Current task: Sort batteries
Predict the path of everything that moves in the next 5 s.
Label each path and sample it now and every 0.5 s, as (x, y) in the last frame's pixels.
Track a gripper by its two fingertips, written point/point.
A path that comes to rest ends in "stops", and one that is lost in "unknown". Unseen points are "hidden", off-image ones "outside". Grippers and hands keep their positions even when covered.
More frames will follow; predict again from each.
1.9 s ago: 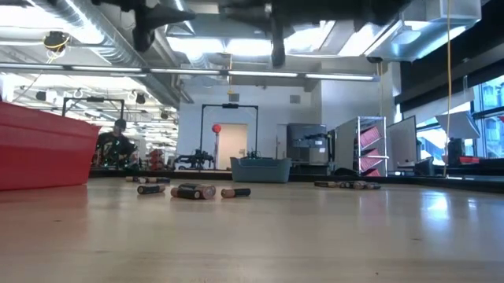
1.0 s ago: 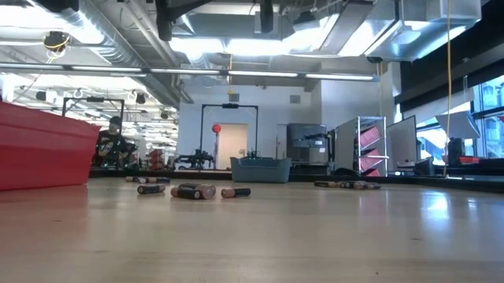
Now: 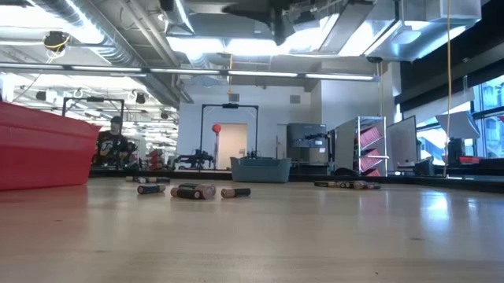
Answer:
robot's left gripper: outside (85, 45)/(86, 44) outside outside outside outside outside (118, 61)/(129, 51) (126, 66)/(136, 56) (120, 64)/(129, 53) (121, 64)/(129, 53)
robot's right gripper: outside/(226, 12) (249, 18)/(255, 33) (276, 6)/(279, 25) (292, 12)/(295, 26) (300, 1)/(301, 17) outside/(309, 12) (299, 2)/(299, 15) (259, 83)/(252, 95) (250, 180)/(239, 181) (247, 216)/(245, 215) (272, 131)/(273, 131)

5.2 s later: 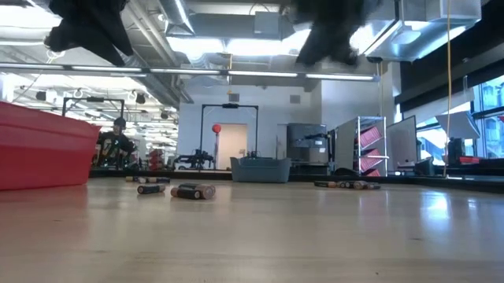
large black and copper battery: (200, 190) (200, 190) (200, 190) (200, 190) (200, 190) (200, 190) (200, 190) (200, 190) (208, 190) (230, 190) (246, 190)
robot's left gripper: (125, 65)/(132, 56) (136, 70)/(144, 64) (138, 72)/(146, 66) (138, 72)/(146, 66) (138, 72)/(146, 66) (137, 73)/(145, 66) (131, 72)/(139, 64) (124, 68)/(132, 59) (122, 69)/(131, 59) stops
robot's right gripper: (310, 58)/(310, 60) outside outside outside outside outside (339, 65)/(346, 73) (204, 96)/(218, 115) (191, 179)/(208, 182) (215, 198)/(224, 197) (212, 153)/(213, 154)

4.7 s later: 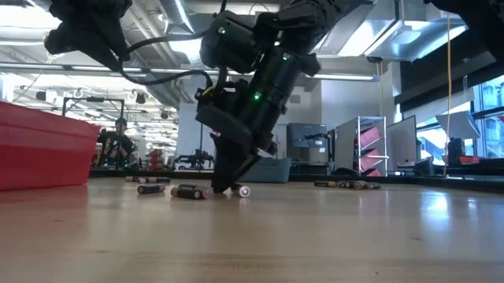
large black and copper battery: (240, 190) (251, 190) (250, 191) (161, 186) (50, 179) (83, 183) (117, 188) (143, 190) (146, 190) (141, 188) (143, 182)
small black and copper battery: (151, 189) (151, 189) (151, 189) (151, 189) (151, 189) (153, 189) (155, 189) (169, 190) (178, 190) (182, 190) (184, 190)
robot's left gripper: (121, 70)/(129, 61) (121, 70)/(128, 61) (121, 70)/(128, 62) (121, 70)/(128, 62) (122, 70)/(127, 62) (129, 77)/(137, 70) (131, 77)/(141, 68) (114, 48)/(122, 35) (113, 44)/(122, 31) (114, 44)/(123, 31) (98, 59)/(109, 49)
robot's right gripper: (218, 190)/(223, 189) (229, 140)/(232, 142) (251, 190)/(275, 196) (269, 204)/(271, 204) (223, 100)/(223, 101) (234, 109)/(235, 109) (207, 125)/(206, 128) (171, 117)/(167, 128) (154, 177)/(151, 173) (154, 198)/(151, 194) (155, 177)/(157, 177)

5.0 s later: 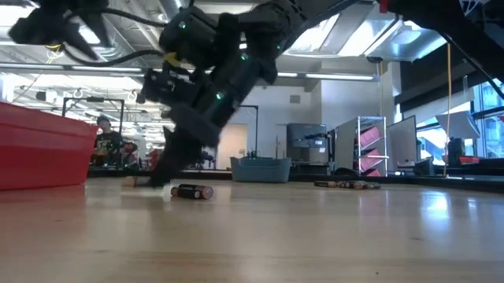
large black and copper battery: (143, 182) (216, 82) (249, 106) (255, 130) hidden hidden hidden hidden hidden hidden hidden
large black and copper battery: (195, 192) (195, 192) (195, 192) (195, 192) (195, 192) (195, 192) (195, 192) (195, 192) (197, 192) (205, 190) (227, 170)
robot's left gripper: (98, 59)/(109, 49) (86, 65)/(98, 57) (101, 64)/(112, 55) (115, 68)/(127, 62) (116, 71)/(128, 66) (121, 70)/(132, 64) (138, 63)/(148, 55) (131, 51)/(140, 39) stops
robot's right gripper: (155, 177)/(157, 177) (219, 83)/(220, 84) (257, 110)/(258, 111) (259, 142)/(259, 143) (261, 169)/(262, 170) (262, 164)/(265, 164) (257, 104)/(260, 112) (188, 102)/(194, 113) (184, 153)/(206, 163) (204, 201)/(218, 201) (230, 191)/(233, 190)

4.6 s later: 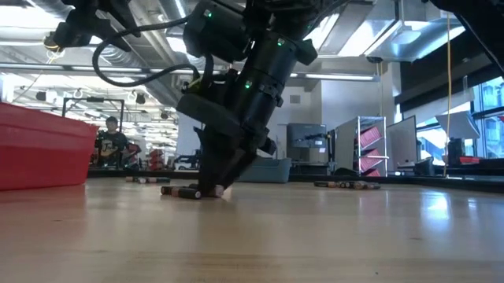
large black and copper battery: (206, 190) (232, 164) (257, 138) hidden hidden hidden hidden hidden hidden hidden hidden
robot's left gripper: (131, 50)/(139, 38) (132, 51)/(140, 40) (140, 56)/(149, 47) (140, 70)/(150, 64) (146, 67)/(155, 63) stops
robot's right gripper: (210, 202)/(221, 201) (240, 172)/(242, 172) (264, 110)/(266, 111) (264, 162)/(265, 163) (265, 167)/(269, 168) (277, 111)/(280, 114) (344, 136)/(349, 143) (349, 169)/(365, 174) (348, 186)/(364, 190) (352, 173)/(361, 178) (356, 173)/(347, 175)

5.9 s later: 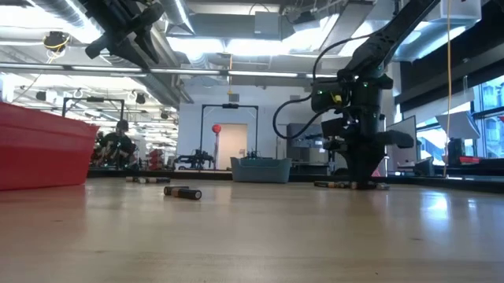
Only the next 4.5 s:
large black and copper battery: (363, 186) (279, 123) (241, 140) (250, 162) hidden hidden hidden hidden hidden hidden
large black and copper battery: (359, 185) (360, 185) (360, 185) (360, 185) (360, 185) (360, 185) (360, 185) (360, 185) (354, 176) (341, 160)
robot's right gripper: (360, 195)/(358, 194) (261, 98)/(260, 98) (233, 139)/(234, 139) (245, 161)/(246, 160) (247, 118)/(250, 119) (309, 95)/(308, 99) (367, 158)/(362, 162) (370, 186)/(364, 186) (361, 192)/(360, 192) (317, 133)/(316, 134)

